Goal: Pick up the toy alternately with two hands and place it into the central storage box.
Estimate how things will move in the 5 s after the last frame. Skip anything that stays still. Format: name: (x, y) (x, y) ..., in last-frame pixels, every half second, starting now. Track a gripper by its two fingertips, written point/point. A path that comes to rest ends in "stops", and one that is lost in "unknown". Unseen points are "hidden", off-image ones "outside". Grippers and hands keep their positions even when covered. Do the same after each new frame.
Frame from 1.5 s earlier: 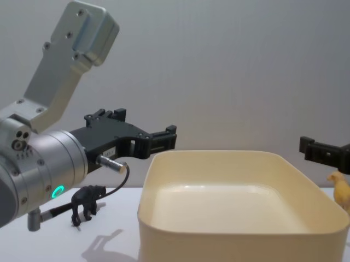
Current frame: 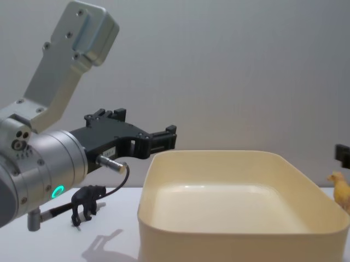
orange striped toy tiger: hidden hidden hidden hidden hidden hidden hidden hidden (338, 127) (303, 165) (268, 202)
right gripper: (338, 153)/(349, 142) outside outside outside outside outside outside outside (335, 130)/(343, 125) (289, 138)/(310, 129) (243, 147)/(277, 134)

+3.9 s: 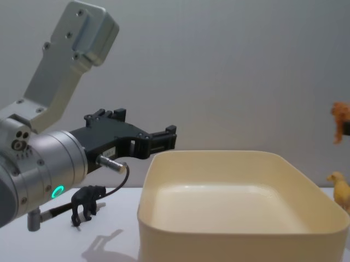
orange striped toy tiger: (345, 120) (310, 157) (275, 195) (268, 202) stops
tan toy cow: (343, 193) (343, 193) (343, 193) (343, 193) (343, 193) (343, 193) (340, 193) (336, 193) (331, 192) (328, 177) (319, 165)
right gripper: (345, 128)/(349, 124) (299, 137)/(317, 128) (253, 145)/(284, 133) (284, 131)/(322, 119) (311, 146)/(339, 136) (331, 171)/(347, 161) (337, 185)/(348, 175) (332, 191)/(344, 182) (328, 196)/(340, 189) (322, 181)/(338, 174) (309, 162)/(330, 156)

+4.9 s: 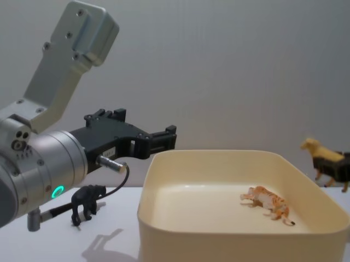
tan toy cow: (326, 162) (288, 177) (250, 192) (233, 200) (230, 203) stops
left gripper: (122, 115)/(172, 136) (122, 115)/(172, 136) (122, 115)/(172, 136) (122, 115)/(172, 136) (122, 115)/(172, 136) (109, 118)/(159, 138) (78, 127)/(128, 142) (67, 145)/(113, 157) (61, 165)/(101, 175) (58, 183)/(90, 191) (67, 187)/(92, 194)
right gripper: (316, 164)/(337, 158) (280, 154)/(300, 148) (244, 144)/(263, 138) (242, 135)/(265, 127) (262, 125)/(293, 117) (284, 116)/(319, 107) (306, 107)/(343, 98) (312, 104)/(348, 95) (315, 103)/(349, 95) stops

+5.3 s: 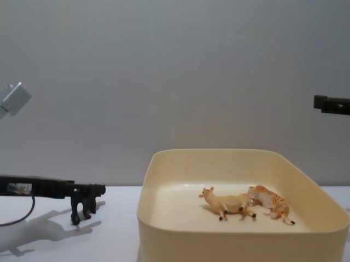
black toy panther: (87, 202) (87, 202) (87, 202) (87, 202) (84, 200) (82, 198) (80, 190) (79, 172) (96, 152) (125, 131) (151, 120)
left gripper: (72, 187)/(98, 191) (74, 185)/(100, 188) (74, 185)/(100, 188) (75, 186)/(99, 189) (78, 195)/(89, 196) (82, 203)/(80, 202) (83, 202)/(73, 200) (82, 185)/(70, 185) (97, 167)/(85, 167) (124, 147)/(110, 147) (147, 137)/(132, 136)

